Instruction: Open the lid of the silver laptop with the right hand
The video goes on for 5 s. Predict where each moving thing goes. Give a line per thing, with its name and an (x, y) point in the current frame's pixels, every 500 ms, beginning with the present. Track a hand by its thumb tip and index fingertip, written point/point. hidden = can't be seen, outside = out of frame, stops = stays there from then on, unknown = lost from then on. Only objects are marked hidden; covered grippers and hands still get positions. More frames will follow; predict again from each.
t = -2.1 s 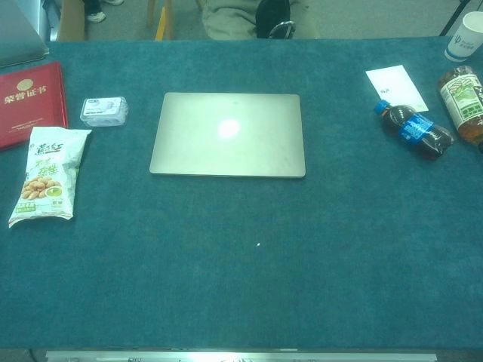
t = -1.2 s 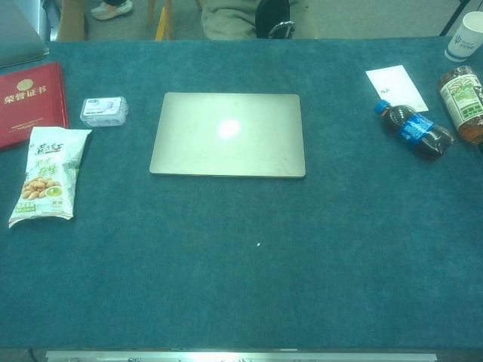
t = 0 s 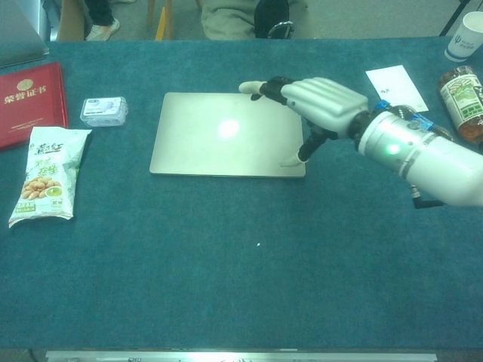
silver laptop: (229, 135) (229, 135) (229, 135) (229, 135) (229, 135) (226, 131) (224, 125) (228, 122) (231, 121) stops
right robot hand: (281, 164)/(241, 88) (243, 176)/(201, 107) (228, 179)/(190, 114) (221, 179)/(185, 116) (219, 179)/(184, 116) (212, 167)/(181, 116) (206, 146)/(176, 103) (213, 124)/(183, 85) (218, 106)/(190, 68) (220, 98)/(191, 59) (220, 93)/(192, 54)
human hand on the left: outside outside outside (211, 21)/(208, 24) (253, 29)/(257, 35) (279, 15)/(275, 21) (285, 9)/(281, 17) (289, 14)/(286, 24) (290, 6)/(285, 16) stops
human hand on the right: outside (285, 4)/(285, 22) (282, 7)/(275, 23) (284, 9)/(277, 24) (290, 15)/(279, 27) (290, 8)/(282, 26) (289, 7)/(283, 24) (291, 15)/(288, 27) (293, 14)/(286, 24) (293, 9)/(283, 21) (291, 9)/(281, 23)

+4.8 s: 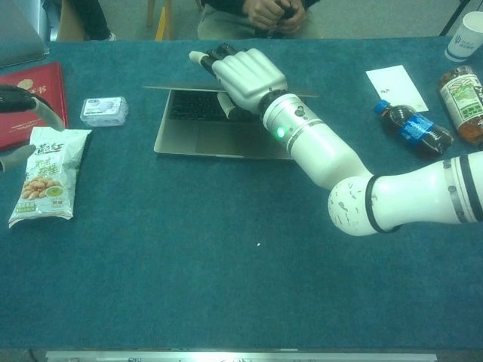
silver laptop: (232, 121) (232, 122) (232, 122) (233, 121) (234, 119) (235, 115) (235, 104) (235, 91) (235, 83) (236, 80) (238, 80)
right robot hand: (220, 94)/(191, 55) (221, 91)/(192, 52) (221, 90)/(192, 51) (223, 88)/(194, 48) (226, 83)/(197, 43) (229, 72)/(200, 31) (238, 51)/(210, 7) (245, 29)/(221, 0) (255, 16)/(232, 0) (270, 3)/(248, 0) (295, 0)/(271, 0)
left robot hand: (34, 148)/(62, 128) (86, 166)/(121, 143) (123, 158)/(155, 139) (142, 164)/(170, 146) (151, 173)/(178, 156) (150, 177)/(178, 161) (152, 179)/(179, 163) stops
human hand on the left: (288, 5)/(283, 14) (288, 5)/(283, 14) (284, 8)/(280, 17) (270, 12)/(277, 28) (264, 11)/(276, 31) (263, 7)/(266, 26) outside outside outside outside outside
human hand on the right: (291, 9)/(281, 23) (291, 9)/(281, 23) (289, 9)/(281, 23) (293, 11)/(282, 27) (297, 11)/(286, 27) (299, 7)/(289, 22) (299, 5)/(297, 19) outside outside outside outside

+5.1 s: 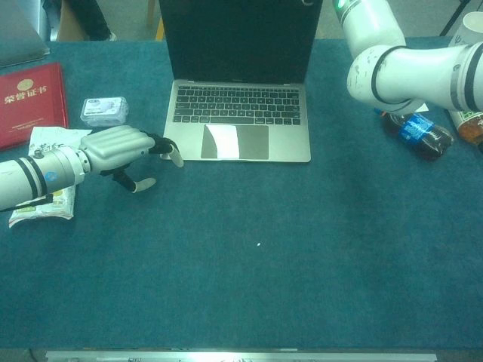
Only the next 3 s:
right robot hand: (300, 0)/(275, 0) (306, 0)/(281, 0) (293, 0)/(272, 0) (361, 6)/(338, 0) (425, 31)/(408, 0) outside outside
left robot hand: (155, 180)/(182, 165) (155, 181)/(182, 166) (140, 172)/(168, 155) (104, 132)/(130, 109) (51, 110)/(73, 84) outside outside

